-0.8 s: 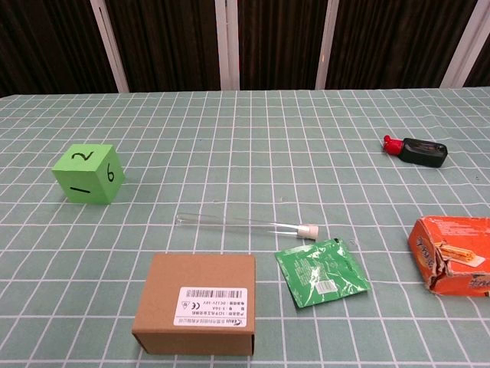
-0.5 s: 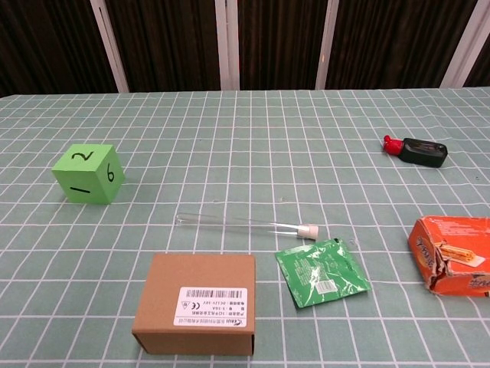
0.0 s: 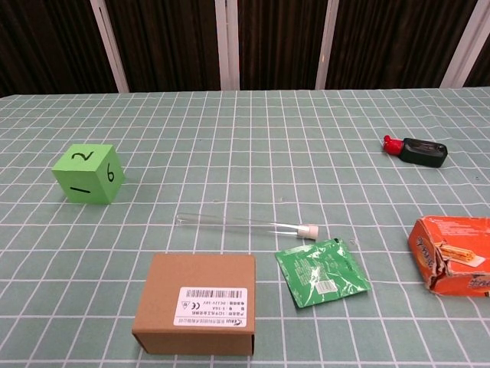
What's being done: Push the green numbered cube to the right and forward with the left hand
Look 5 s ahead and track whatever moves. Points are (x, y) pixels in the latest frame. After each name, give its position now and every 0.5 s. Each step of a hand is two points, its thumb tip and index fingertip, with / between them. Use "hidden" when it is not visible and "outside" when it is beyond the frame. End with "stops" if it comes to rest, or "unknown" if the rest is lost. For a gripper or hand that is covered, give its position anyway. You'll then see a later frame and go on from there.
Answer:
green numbered cube: (89, 173) (89, 173) (89, 173) (89, 173) (89, 173) (96, 175) (119, 173) (131, 168) (138, 164) (144, 160) (149, 156)
left robot hand: outside outside outside outside (15, 194)/(48, 169) (39, 207)/(69, 183) (66, 212)/(100, 188) (94, 203)/(123, 179) (119, 192)/(144, 167) (135, 178)/(155, 153) (145, 169)/(162, 145)

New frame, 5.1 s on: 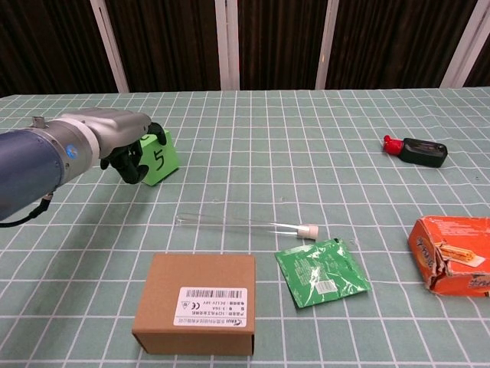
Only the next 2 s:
green numbered cube: (150, 156) (142, 150) stops
left robot hand: (147, 168)/(164, 143) (140, 156)/(155, 131) (146, 147)/(162, 120) (165, 129)/(191, 99) outside

